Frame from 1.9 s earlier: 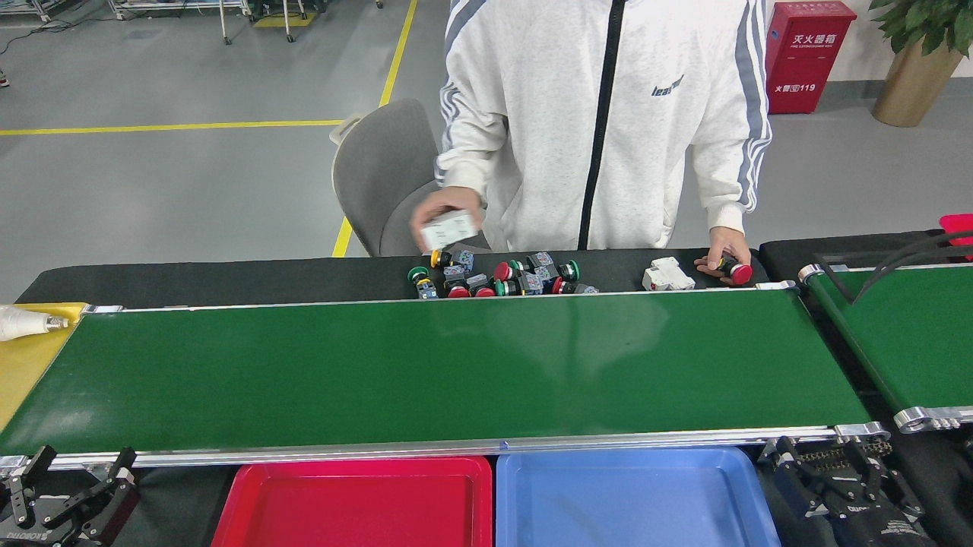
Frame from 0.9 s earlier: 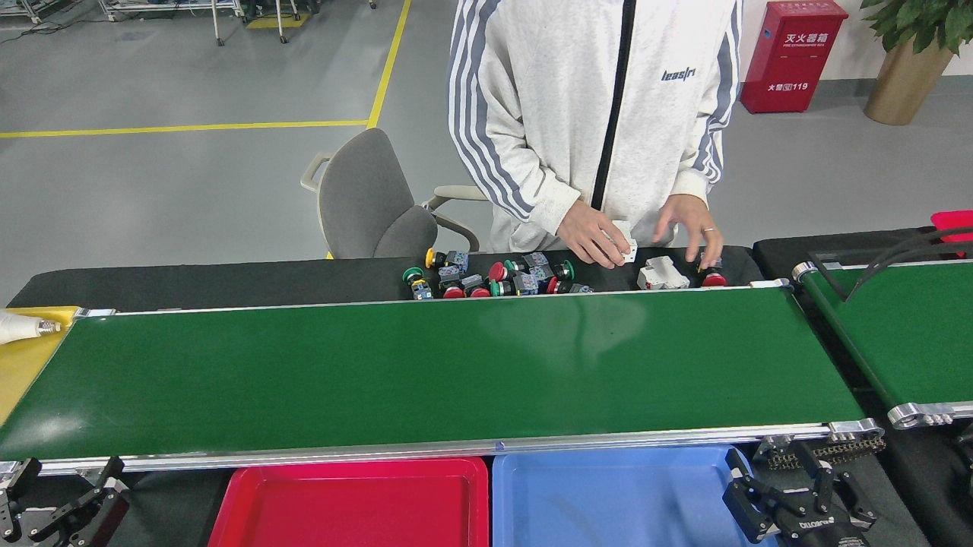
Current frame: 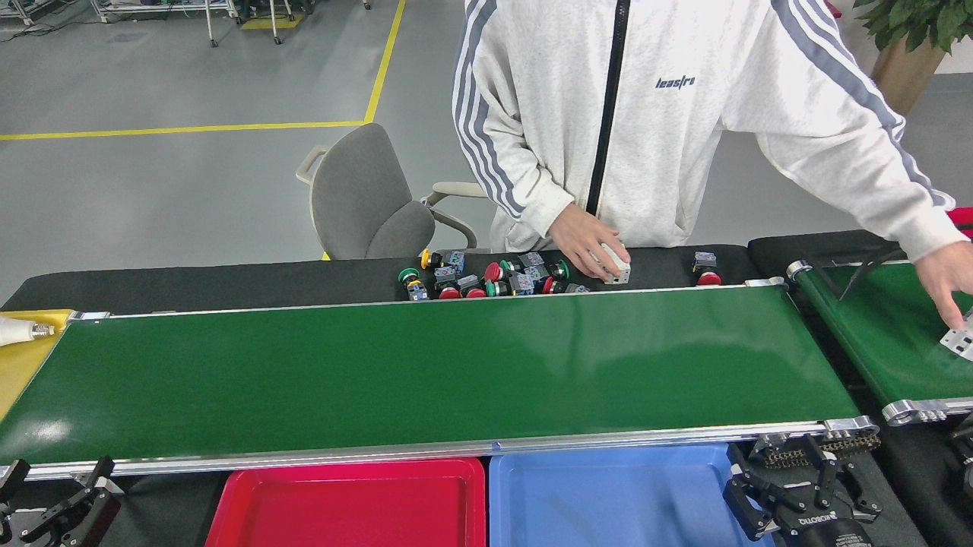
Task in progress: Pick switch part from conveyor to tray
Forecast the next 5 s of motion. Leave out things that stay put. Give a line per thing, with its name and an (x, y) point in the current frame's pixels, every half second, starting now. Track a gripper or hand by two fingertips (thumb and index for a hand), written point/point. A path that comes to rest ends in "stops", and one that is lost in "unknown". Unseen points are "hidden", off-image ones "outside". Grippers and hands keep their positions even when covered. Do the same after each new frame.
white circuit breaker: (967, 337) (934, 337) (892, 340) (836, 355) (807, 370) (777, 373) (748, 375) (723, 378) (696, 378) (661, 405) (627, 486)
white circuit breaker: (610, 264) (608, 264) (607, 264) (607, 263) (607, 263) (607, 263) (612, 264) (620, 265) (631, 267) (629, 266) (619, 265)
red push-button switch: (566, 286) (566, 286) (569, 281) (698, 240) (961, 281) (931, 315) (894, 321) (856, 335) (798, 360) (765, 361) (723, 359)
green push-button switch: (546, 267) (546, 267) (559, 270) (703, 234) (963, 291) (935, 343) (889, 353) (822, 378) (790, 386) (756, 388) (712, 386)
red push-button switch: (505, 269) (505, 269) (514, 269) (530, 273) (545, 269) (559, 259) (636, 211) (691, 223) (696, 240) (690, 242) (775, 220)
green push-button switch: (509, 286) (511, 284) (515, 284) (525, 281) (548, 275) (563, 267) (629, 228) (676, 231) (691, 249) (687, 250) (770, 232)
green push-button switch: (537, 277) (537, 277) (538, 274) (543, 280) (560, 273) (563, 273) (567, 274) (575, 275) (585, 276) (583, 276) (574, 275)
green push-button switch: hidden hidden hidden hidden (511, 261) (513, 260) (517, 258) (525, 258) (535, 258) (533, 259) (524, 260)
red push-button switch: (447, 283) (447, 283) (445, 283) (444, 283) (444, 283) (445, 283) (450, 282) (459, 281) (468, 281) (466, 281) (457, 281)
green push-button switch: (412, 284) (412, 284) (412, 284) (412, 284) (412, 284) (413, 284) (418, 283) (425, 282) (435, 281) (433, 281) (424, 282)
yellow push-button switch: (442, 260) (441, 260) (441, 260) (441, 260) (441, 260) (442, 260) (447, 260) (455, 260) (465, 260) (463, 260) (454, 260)
red push-button switch: hidden hidden hidden (468, 287) (468, 287) (469, 287) (474, 287) (482, 286) (491, 286) (489, 286) (480, 287)
red push-button switch: (705, 269) (705, 269) (705, 269) (705, 269) (704, 269) (706, 269) (711, 269) (719, 272) (729, 275) (728, 275) (718, 272)
human hand on the left: (628, 258)/(622, 275) (515, 254)/(490, 269) (515, 292)/(488, 294) (538, 263)/(526, 285) (560, 255)/(534, 284) (578, 246)/(546, 276) (630, 193)/(619, 240) (615, 207)/(618, 242) (580, 253)/(573, 274) (578, 261)/(570, 276) (567, 266)/(561, 278)
human hand on the right: (958, 327)/(971, 315) (553, 273)/(570, 291) (545, 281)/(564, 290) (696, 221)/(696, 252) (917, 280)/(937, 278) (740, 240)/(764, 282) (630, 193)/(625, 242) (664, 218)/(654, 232) (674, 236)/(678, 263) (669, 239)/(674, 265) (749, 228)/(757, 248)
robot's left gripper: (30, 464)/(108, 462) (30, 462)/(108, 461) (30, 459)/(108, 457) (32, 459)/(109, 458) (32, 458)/(109, 457) (33, 458)/(111, 457) (35, 458)/(112, 457) (38, 449)/(115, 449) (59, 433)/(134, 435) (60, 433)/(134, 435) (37, 439)/(114, 439)
robot's right gripper: (805, 442)/(736, 450) (805, 442)/(736, 450) (801, 443)/(732, 451) (801, 444)/(733, 451) (824, 443)/(754, 447) (838, 421)/(768, 423) (823, 408)/(757, 411) (785, 390)/(723, 397) (719, 375)/(688, 381) (678, 373)/(677, 373) (672, 482)/(628, 530)

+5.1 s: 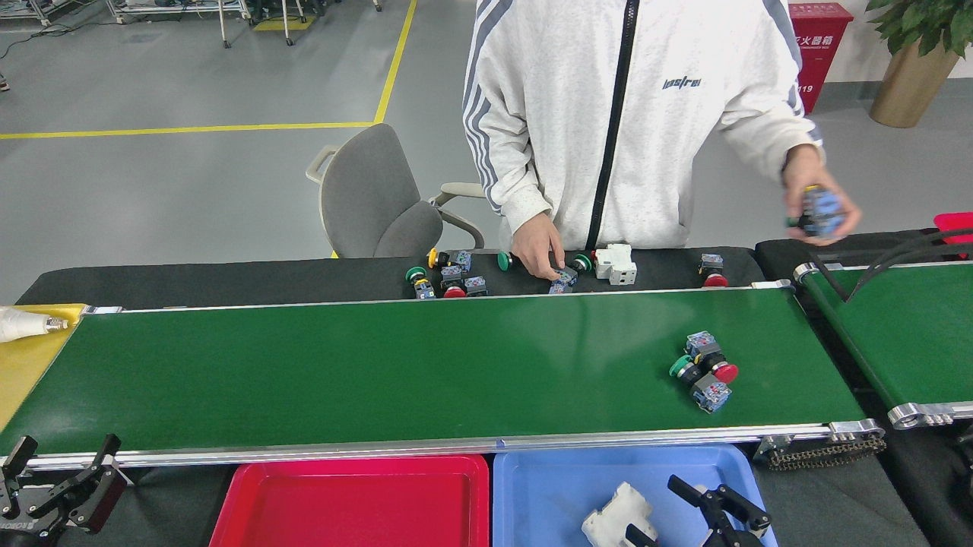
white circuit breaker: (620, 520) (619, 525) (626, 529) (635, 533) (642, 535) (646, 535) (646, 535) (633, 532) (638, 533) (645, 535) (649, 538)
white circuit breaker: (614, 264) (616, 264) (631, 267) (647, 269) (657, 269) (662, 270) (663, 269) hidden hidden (963, 367) (933, 371)
red push-button switch: (711, 357) (680, 360) (659, 365) (640, 365) (593, 379) (475, 427) (421, 503) (412, 507) (418, 504) (424, 502) (428, 501)
green push-button switch: (701, 384) (666, 386) (644, 389) (623, 384) (578, 397) (472, 456) hidden hidden hidden hidden hidden
red push-button switch: (821, 208) (937, 325) (917, 342) (866, 361) (811, 384) (783, 385) (744, 383) (700, 377) (665, 375) (644, 375) (586, 395)
green push-button switch: (815, 222) (955, 317) (945, 335) (900, 353) (843, 375) (811, 380) (770, 380) (726, 373) (689, 369) (667, 369) (607, 384)
green push-button switch: (570, 275) (573, 275) (584, 278) (644, 271) (788, 273) (916, 334) (943, 365) (843, 378) (803, 392) (777, 395) (749, 395)
red push-button switch: hidden hidden hidden (656, 278) (748, 258) hidden (969, 356) (916, 353) (837, 387) (811, 389) (783, 391)
green push-button switch: (520, 260) (521, 257) (533, 257) (547, 258) (558, 258) (563, 258) (562, 258) (546, 257) (553, 258) (609, 257) (684, 254)
red push-button switch: (453, 281) (455, 281) (468, 281) (484, 281) (494, 280) (498, 280) (497, 280) (483, 280) (489, 280) (497, 280) (504, 280)
green push-button switch: (420, 283) (423, 283) (435, 281) (452, 282) (463, 281) (469, 281) (467, 281) (452, 283) (459, 281) (467, 281) (474, 281)
yellow push-button switch: (450, 260) (451, 260) (465, 264) (481, 266) (491, 266) (496, 266) (495, 266) (481, 266) (488, 266) (495, 266) (499, 266)
red push-button switch: (476, 287) (477, 287) (491, 286) (505, 286) (515, 286) (520, 286) (518, 286) (504, 286) (511, 286) (518, 286) (525, 286)
red push-button switch: (713, 270) (714, 272) (729, 275) (744, 280) (757, 283) (763, 285) (763, 286) (746, 280) (754, 283) (763, 285) (770, 287)
human hand on the left: (562, 266)/(556, 278) (496, 251)/(473, 258) (500, 280)/(448, 278) (503, 275)/(470, 275) (513, 273)/(482, 273) (518, 273)/(486, 273) (517, 273)/(485, 273) (501, 273)/(469, 273) (508, 273)/(476, 273) (515, 273)/(483, 273) (521, 273)/(490, 275)
human hand on the right: (794, 220)/(803, 239) (903, 316)/(962, 304) (568, 294)/(596, 295) (621, 272)/(652, 286) (712, 234)/(729, 270) (666, 243)/(683, 271) (645, 264)/(655, 280) outside (674, 245)/(678, 264) (599, 239)/(599, 262) (675, 228)/(672, 242)
robot's left gripper: (36, 439)/(114, 439) (39, 440)/(116, 439) (63, 439)/(137, 441) (73, 431)/(145, 435) (82, 413)/(154, 418) (81, 412)/(153, 418) (77, 413)/(149, 418) (59, 416)/(133, 418) (62, 414)/(136, 417) (63, 413)/(137, 417) (78, 402)/(150, 408)
robot's right gripper: (685, 475)/(640, 522) (781, 430)/(712, 428) (699, 394)/(637, 400) (677, 379)/(618, 386) (617, 365)/(616, 366) (500, 389)/(473, 410) (508, 423)/(453, 465) (748, 470)/(679, 467) (693, 397)/(631, 401) (686, 385)/(625, 390) (630, 364)/(625, 364)

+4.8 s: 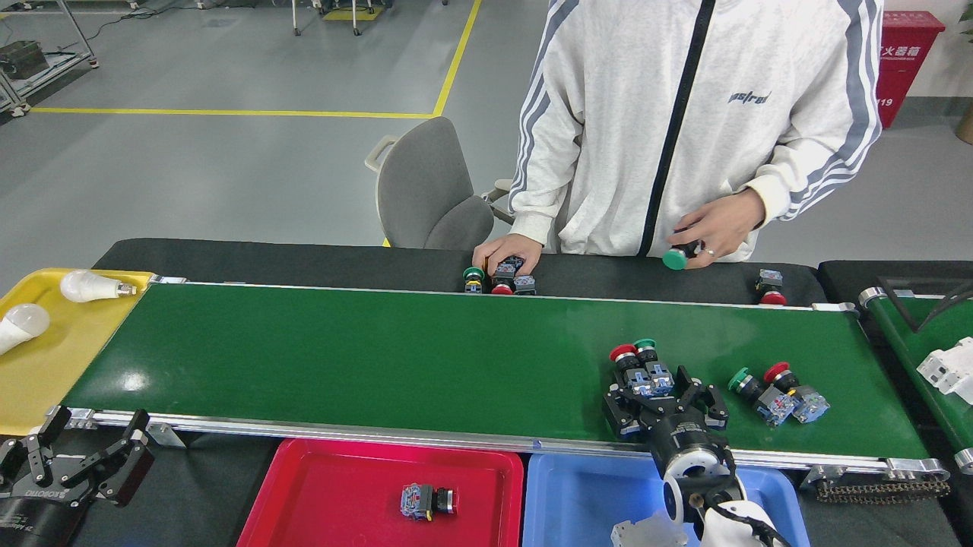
white circuit breaker: (952, 369) (902, 375) (854, 378) (816, 377) (788, 379) (764, 382) (735, 381) (696, 378) (654, 375) (622, 372) (604, 370)
red push-button switch: (631, 374) (510, 432) (408, 499) (362, 545) (365, 545) (373, 545) (375, 544) (372, 544) hidden hidden hidden
green push-button switch: (654, 368) (527, 412) (408, 469) (344, 511) (348, 510) (355, 504) (357, 503) (354, 504) (350, 505) (352, 505) (358, 501)
green push-button switch: (762, 397) (726, 394) (685, 391) (645, 388) (616, 387) (596, 376) (535, 386) (477, 404) hidden hidden hidden
red push-button switch: (797, 392) (759, 390) (718, 387) (679, 384) (643, 379) (623, 370) (565, 379) (460, 461) (401, 543) (404, 544) (410, 542)
green push-button switch: (684, 254) hidden hidden (965, 367) (940, 375) (892, 411) (846, 429) (804, 426) (759, 420) (724, 418) (696, 420)
red push-button switch: (503, 280) (505, 280) (520, 270) (625, 251) hidden hidden hidden (919, 375) (842, 384) (807, 383) (783, 386)
green push-button switch: (474, 281) (472, 281) (490, 278) (613, 267) hidden hidden hidden hidden (907, 368) (849, 377) (824, 381)
yellow push-button switch: (502, 266) (496, 266) (515, 249) (579, 220) (587, 229) (612, 240) (656, 234) (674, 226) hidden hidden (942, 396)
red push-button switch: (525, 286) (525, 286) (527, 286) (535, 286) (546, 287) (612, 270) (672, 243) (693, 223) hidden hidden hidden
human hand on the left: (521, 273)/(490, 273) (520, 273)/(491, 278) (534, 261)/(505, 270) (594, 226)/(571, 257) (606, 237)/(580, 267) (633, 247)/(606, 270) (667, 239)/(659, 260) (647, 258)/(656, 270) (614, 284)/(620, 294) (613, 285)/(619, 296) (622, 286)/(628, 298)
human hand on the right: (675, 228)/(672, 242) outside outside (666, 209)/(662, 251) outside outside (693, 196)/(692, 238) (814, 242)/(813, 268) (957, 299)/(971, 286) (856, 283)/(885, 290) (760, 269)/(791, 296)
robot's left gripper: (72, 407)/(145, 412) (76, 402)/(149, 408) (75, 403)/(148, 408) (65, 407)/(139, 411) (69, 403)/(143, 407) (70, 399)/(144, 403) (102, 392)/(172, 400) (103, 393)/(173, 401) (97, 396)/(167, 403) (100, 392)/(170, 400) (101, 385)/(171, 393)
robot's right gripper: (669, 367)/(621, 371) (560, 370)/(554, 372) (492, 435)/(441, 484) (707, 461)/(639, 461) (666, 398)/(603, 402) (649, 376)/(589, 381) (573, 366)/(571, 366) (439, 447)/(384, 503) (687, 454)/(620, 455) (679, 393)/(614, 392) (603, 377)/(601, 377)

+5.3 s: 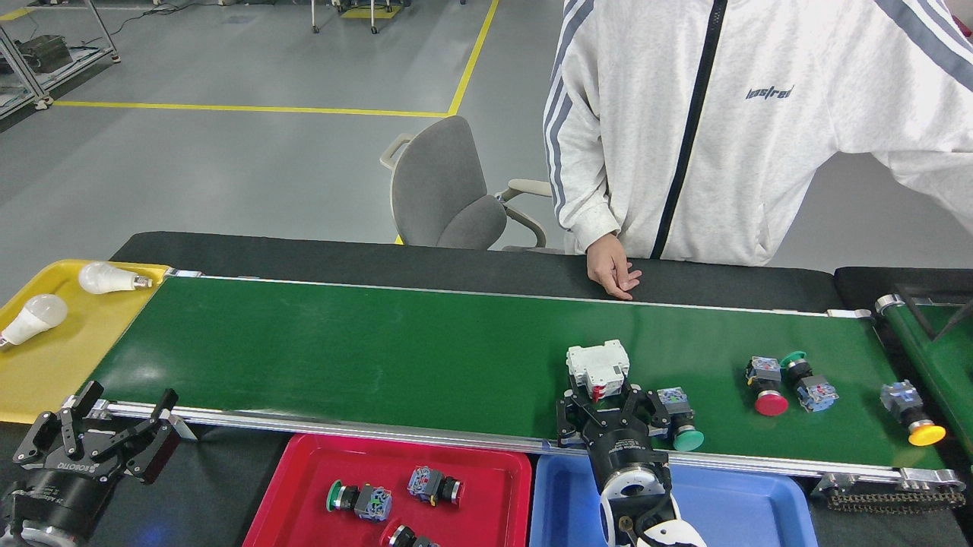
white circuit breaker: (598, 369) (586, 451) (602, 487) (603, 490) (609, 494) (607, 492) (591, 488) (593, 489) (600, 491) (614, 495) (611, 494)
red push-button switch: (436, 488) (420, 491) (414, 492) (415, 492) (421, 491) (418, 491) (402, 494) (406, 492) (413, 491) (426, 486) (423, 485)
green push-button switch: (359, 500) (343, 508) (336, 512) (337, 511) (343, 508) (341, 509) (321, 518) (324, 515) (331, 512) (346, 505) (341, 506)
red push-button switch: (411, 542) (394, 545) (386, 545) (387, 545) (395, 545) (389, 544) hidden hidden hidden hidden hidden
green push-button switch: (678, 419) (624, 413) (584, 410) (553, 409) (523, 407) (398, 495) (381, 531) (384, 532) (390, 530) (404, 526) (400, 527)
red push-button switch: (766, 386) (711, 376) (671, 372) (640, 371) (611, 372) (572, 369) (521, 368) (492, 368) (466, 368) (450, 365) (412, 364)
green push-button switch: (807, 381) (752, 370) (710, 366) (679, 365) (652, 366) (612, 363) (561, 360) (533, 362) (507, 360) (492, 359) (454, 358)
yellow push-button switch: (912, 413) (854, 397) (809, 392) (776, 391) (746, 393) (705, 391) (651, 383) (621, 386) (594, 385) (566, 389) (439, 448)
red push-button switch: hidden (922, 374) (826, 377) (795, 377) (768, 380) (726, 377) (673, 370) (644, 372) (617, 372) (589, 382) (462, 423)
red push-button switch: hidden hidden (960, 361) (923, 369) (860, 392) (819, 389) (761, 378) (734, 381) (706, 383) (689, 388) (648, 386)
human hand on the left: (625, 287)/(631, 298) (604, 284)/(611, 294) (595, 282)/(602, 291) (597, 280)/(603, 289) (605, 280)/(611, 290) (601, 280)/(607, 290) (578, 277)/(584, 287) (583, 277)/(590, 287) (591, 279)/(597, 290) (610, 281)/(616, 293) (606, 281)/(612, 292)
human hand on the right: outside (832, 235)/(853, 258) (696, 255)/(710, 283) (698, 257)/(710, 285) (709, 260)/(719, 287) (706, 260)/(715, 286) (681, 254)/(692, 279) (687, 255)/(696, 280) (697, 257)/(706, 282) (718, 264)/(726, 288) (713, 261)/(722, 287)
robot's left gripper: (101, 385)/(171, 393) (85, 396)/(157, 403) (76, 401)/(149, 406) (84, 402)/(156, 408) (97, 398)/(167, 405) (96, 397)/(167, 404) (78, 399)/(151, 404) (76, 398)/(149, 403) (75, 398)/(148, 402) (112, 382)/(180, 391) (98, 379)/(168, 386)
robot's right gripper: (598, 374)/(597, 375) (604, 476)/(571, 493) (675, 465)/(606, 473) (591, 399)/(528, 413) (523, 403)/(521, 404) (442, 449)/(386, 500) (625, 453)/(557, 459) (652, 409)/(586, 405) (642, 385)/(579, 382) (588, 369)/(587, 369) (462, 427)/(403, 472)

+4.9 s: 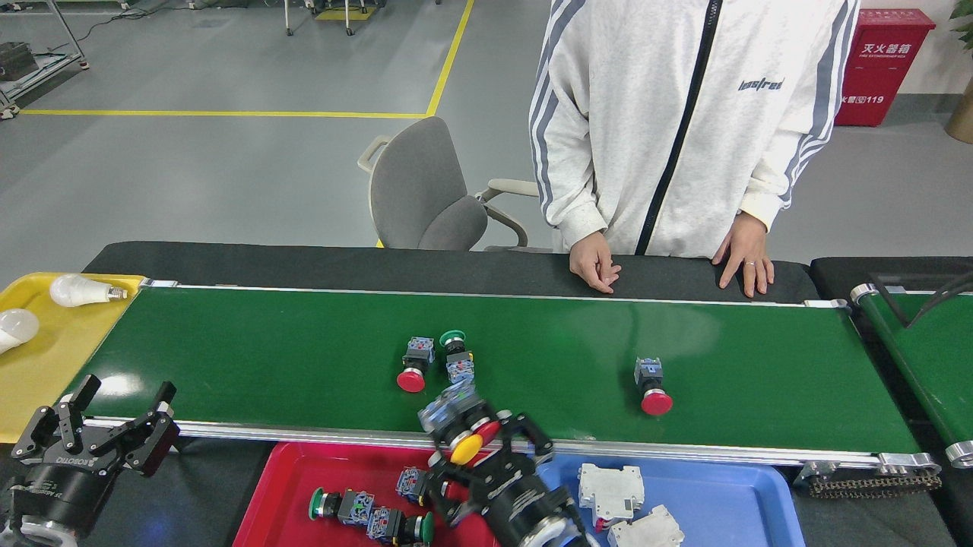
white circuit breaker: (646, 535) (645, 534) (628, 526) (634, 527) hidden (651, 536) (641, 531) (617, 523) (598, 518) (600, 519) (613, 523)
white circuit breaker: (611, 494) (609, 493) (593, 487) (603, 491) (613, 494) (617, 494) (606, 490) (580, 485) (558, 480) (560, 481) (573, 483)
red push-button switch: (423, 486) (426, 480) (412, 484) (424, 479) (436, 475) (440, 473) (432, 475) (407, 482) (386, 488) (389, 487) (401, 483)
green push-button switch: (342, 506) (335, 508) (318, 516) (330, 510) (341, 503) (347, 502) (336, 507) (304, 522) (281, 536) (284, 535) (298, 529)
green push-button switch: (400, 527) (397, 528) (383, 535) (393, 529) (405, 525) (408, 528) (400, 538) (391, 544) hidden hidden (374, 545)
red push-button switch: (415, 365) (385, 364) (328, 369) (312, 363) (318, 373) (335, 392) hidden (330, 535) (309, 541) (311, 541) (324, 541)
green push-button switch: (458, 359) (426, 357) (370, 362) (354, 358) (361, 361) (365, 371) (319, 376) (249, 393) (185, 409) (163, 415) (206, 445)
yellow push-button switch: (452, 433) (352, 545) (307, 532) (319, 526) (330, 520) (328, 527) (308, 542) (292, 544) hidden hidden hidden
red push-button switch: (473, 413) (386, 488) (364, 488) (377, 481) (389, 476) (392, 476) (378, 479) (349, 491) (327, 501) (329, 500) (342, 494)
red push-button switch: (652, 386) (618, 384) (561, 380) (540, 379) (521, 373) (482, 422) (435, 507) (416, 515) (397, 521) (399, 520) (411, 517)
human hand on the left: (607, 281)/(613, 292) (604, 281)/(610, 292) (580, 277)/(586, 288) (594, 279)/(600, 290) (609, 280)/(615, 292) (615, 281)/(621, 293) (602, 281)/(607, 292) (568, 280)/(573, 289) (540, 278)/(544, 287) (543, 278)/(547, 287) (558, 280)/(564, 287)
human hand on the right: (713, 261)/(722, 287) (711, 261)/(721, 287) (684, 254)/(693, 279) (699, 259)/(708, 283) (717, 263)/(724, 288) (723, 265)/(729, 290) (703, 261)/(713, 286) (655, 252)/(678, 279) (617, 249)/(655, 277) (621, 253)/(660, 279) (640, 255)/(678, 283)
robot's left gripper: (101, 379)/(171, 386) (182, 378)/(245, 395) (256, 392)/(313, 416) (275, 363)/(326, 381) (315, 363)/(317, 364) (312, 462)/(353, 508) (214, 438)/(274, 460) (173, 437)/(237, 446) (127, 413)/(193, 411) (155, 410)/(164, 409) (192, 457)/(238, 478)
robot's right gripper: (493, 406)/(435, 440) (527, 434)/(463, 464) (636, 406)/(569, 409) (555, 375)/(496, 390) (521, 372)/(520, 373) (482, 407)/(427, 449) (506, 398)/(448, 436) (806, 381)/(736, 375) (802, 380)/(732, 376) (788, 379)/(719, 379) (783, 377)/(714, 377)

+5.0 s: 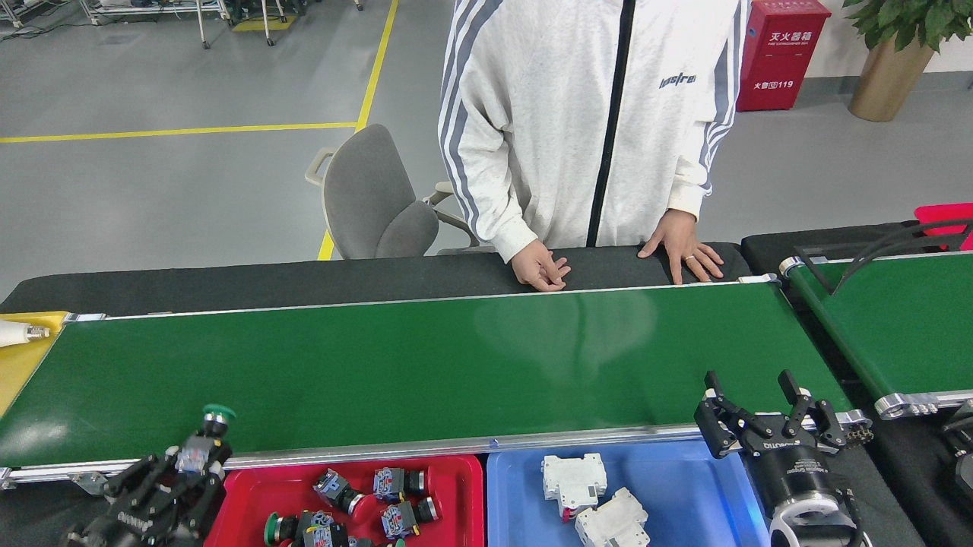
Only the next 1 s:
green push-button switch: (204, 441) (244, 529) (248, 533)
robot's left gripper: (197, 449)/(234, 465) (169, 481)/(230, 504) (89, 475)/(162, 475)

